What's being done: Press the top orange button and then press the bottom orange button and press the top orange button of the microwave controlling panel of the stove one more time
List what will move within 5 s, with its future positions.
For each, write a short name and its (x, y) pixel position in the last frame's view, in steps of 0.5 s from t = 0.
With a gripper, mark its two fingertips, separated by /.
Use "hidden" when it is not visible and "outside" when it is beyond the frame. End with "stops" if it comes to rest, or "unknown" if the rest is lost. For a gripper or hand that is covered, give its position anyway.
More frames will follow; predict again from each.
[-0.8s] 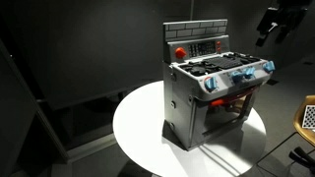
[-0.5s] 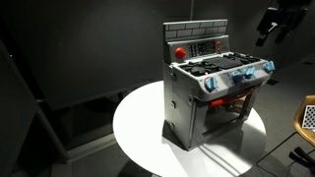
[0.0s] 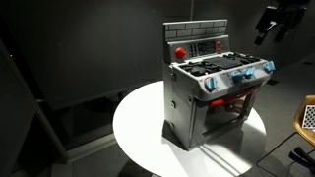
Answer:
black robot gripper: (257, 44)/(277, 41) (245, 36)/(266, 35) (236, 38)/(257, 37) (228, 41)/(249, 39) (223, 43)/(244, 41) (223, 44)/(243, 42) (222, 44)/(243, 43) (222, 45)/(243, 44) (225, 46)/(246, 45) (224, 47)/(245, 46) (223, 49)/(243, 48)

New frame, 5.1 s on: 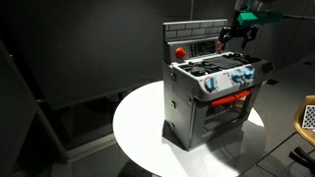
black robot gripper: (222, 50)/(243, 49) (220, 51)/(240, 50) (222, 49)/(243, 48) (225, 47)/(246, 46) (225, 46)/(245, 45) (224, 44)/(245, 43) (223, 43)/(244, 42) (222, 44)/(242, 43) (220, 45)/(241, 44) (226, 43)/(248, 42) (241, 39)/(263, 36)

